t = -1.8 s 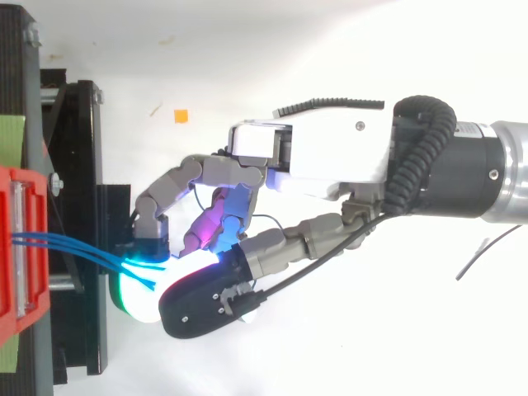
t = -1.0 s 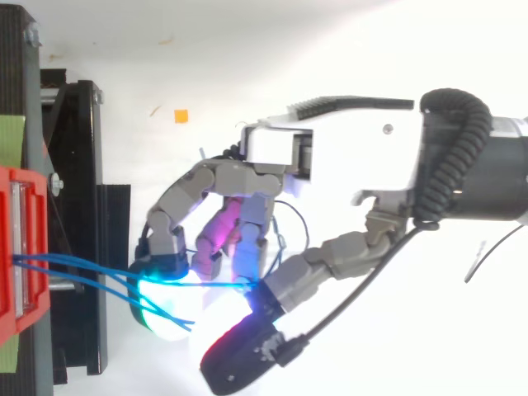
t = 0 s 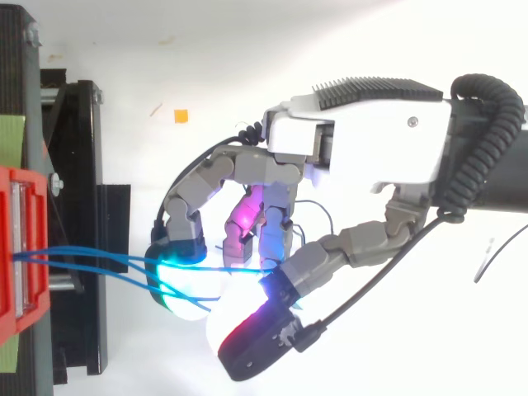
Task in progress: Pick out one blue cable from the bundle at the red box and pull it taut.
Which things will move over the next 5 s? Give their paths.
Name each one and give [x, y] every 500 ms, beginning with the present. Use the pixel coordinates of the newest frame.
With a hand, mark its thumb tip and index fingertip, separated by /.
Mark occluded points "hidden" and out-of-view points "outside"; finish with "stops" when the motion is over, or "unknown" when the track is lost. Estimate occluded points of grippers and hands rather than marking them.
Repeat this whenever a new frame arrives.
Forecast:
blue cable: [186, 267] [186, 268] [188, 266] [204, 269] [220, 272] [193, 274] [195, 268] [187, 259] [182, 254] stops
blue cable: [173, 290] [173, 292] [173, 290] [185, 301] [197, 313] [174, 316] [170, 314] [170, 297] [169, 283] [169, 278] [168, 277]
blue cable: [173, 295] [172, 295] [172, 293] [183, 307] [194, 320] [170, 323] [165, 317] [167, 291] [171, 268] [173, 259] [172, 260]
robot hand with glowing fingertips: [216, 355]/[190, 314] [201, 340]/[186, 315] [191, 325]/[188, 313] [209, 342]/[193, 319] [228, 359]/[198, 326] [212, 352]/[186, 325] [200, 341]/[183, 321] [199, 334]/[173, 306] [204, 329]/[166, 293] [200, 314]/[167, 287] [193, 301]/[171, 289]

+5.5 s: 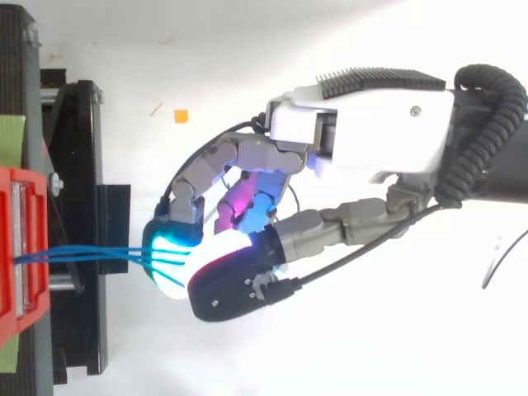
blue cable: [177, 252] [183, 258] [188, 264] [186, 266] [184, 264] [190, 267] [211, 273] [212, 279] [192, 285] [182, 276] [181, 269]
blue cable: [167, 276] [171, 281] [175, 286] [177, 288] [174, 286] [177, 290] [193, 301] [190, 309] [165, 314] [153, 304] [154, 296]
blue cable: [169, 262] [174, 272] [178, 280] [179, 280] [173, 281] [175, 289] [190, 304] [186, 314] [157, 318] [139, 275] [134, 259]
robot hand with glowing fingertips: [187, 295]/[177, 293] [207, 314]/[179, 295] [223, 333]/[183, 298] [216, 337]/[189, 302] [195, 309]/[187, 301] [204, 321]/[189, 300] [224, 338]/[200, 304] [232, 337]/[197, 313] [231, 323]/[179, 317] [232, 337]/[170, 304] [213, 320]/[172, 298]

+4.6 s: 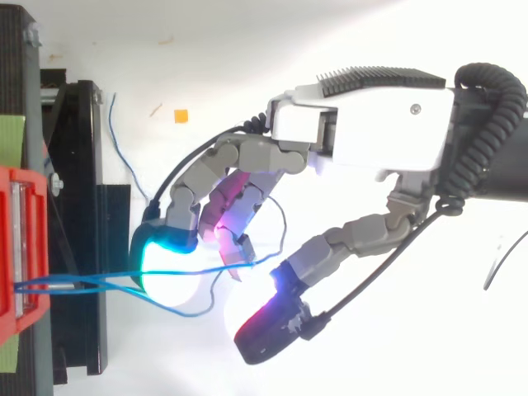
blue cable: [182, 273] [181, 268] [181, 265] [184, 267] [186, 265] [187, 265] [189, 268] [191, 280] [191, 272] [191, 264] [196, 270]
blue cable: [153, 301] [154, 295] [155, 290] [157, 289] [159, 288] [160, 286] [162, 288] [163, 295] [164, 291] [165, 286] [167, 283]
blue cable: [136, 264] [133, 257] [130, 251] [128, 249] [128, 248] [127, 248] [126, 249] [126, 252] [126, 249] stops
robot hand with glowing fingertips: [232, 342]/[169, 301] [208, 315]/[173, 297] [189, 294]/[178, 294] [192, 300]/[185, 297] [193, 298]/[188, 294] [197, 296]/[189, 293] [204, 302]/[192, 296] [216, 318]/[198, 304] [212, 302]/[198, 302] [207, 285]/[199, 299] [215, 293]/[207, 304]

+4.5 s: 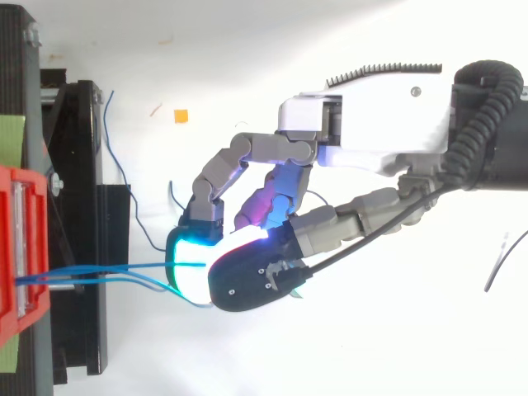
blue cable: [191, 264] [196, 270] [201, 276] [206, 281] [214, 279] [226, 252] [236, 207] [226, 189] stops
blue cable: [165, 286] [167, 283] [169, 280] [172, 276] [173, 269] [183, 253] [206, 218] [206, 201] stops
blue cable: [126, 246] [126, 246] [126, 246] [125, 246] [126, 247] [130, 247] [143, 256] [140, 242] stops
robot hand with glowing fingertips: [207, 285]/[199, 299] [215, 293]/[207, 304] [223, 301]/[214, 309] [231, 309]/[222, 314] [252, 307]/[244, 313] [293, 275]/[280, 283] [346, 219]/[328, 228] [338, 202]/[318, 208] stops

